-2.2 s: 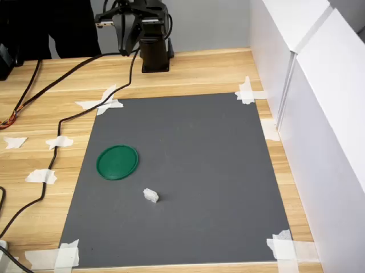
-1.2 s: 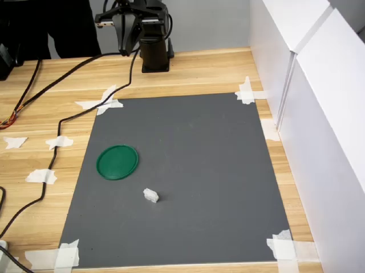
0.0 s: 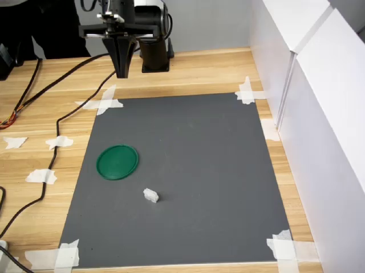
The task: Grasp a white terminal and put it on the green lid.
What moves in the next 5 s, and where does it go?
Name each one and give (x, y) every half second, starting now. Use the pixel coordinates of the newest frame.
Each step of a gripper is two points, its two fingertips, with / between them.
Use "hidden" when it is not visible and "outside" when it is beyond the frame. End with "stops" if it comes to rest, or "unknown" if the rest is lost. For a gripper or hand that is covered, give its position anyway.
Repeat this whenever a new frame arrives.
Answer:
white terminal: (151, 195) (151, 195) (151, 195) (151, 195) (151, 195) (150, 196) (148, 197) (143, 186) (134, 159) (119, 144) (109, 150)
gripper: (122, 81)/(122, 81) (119, 106)/(117, 106) (143, 143)/(109, 149) (149, 158)/(109, 164) (166, 174)/(125, 180) (165, 191)/(126, 196) (162, 196)/(133, 199) (156, 194)/(142, 196) (148, 171)/(131, 173) (124, 142)/(109, 143) (122, 152)/(108, 154)

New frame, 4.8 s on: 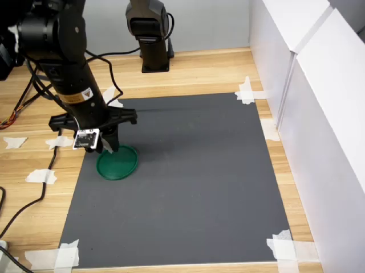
white terminal: (106, 146) (115, 157) stops
gripper: (117, 148)/(103, 149) (124, 156)/(111, 159) (125, 157)/(111, 159) (128, 153)/(100, 158) (118, 117)/(88, 119) (124, 74)/(124, 74) (131, 69)/(131, 69) (127, 58)/(127, 58) stops

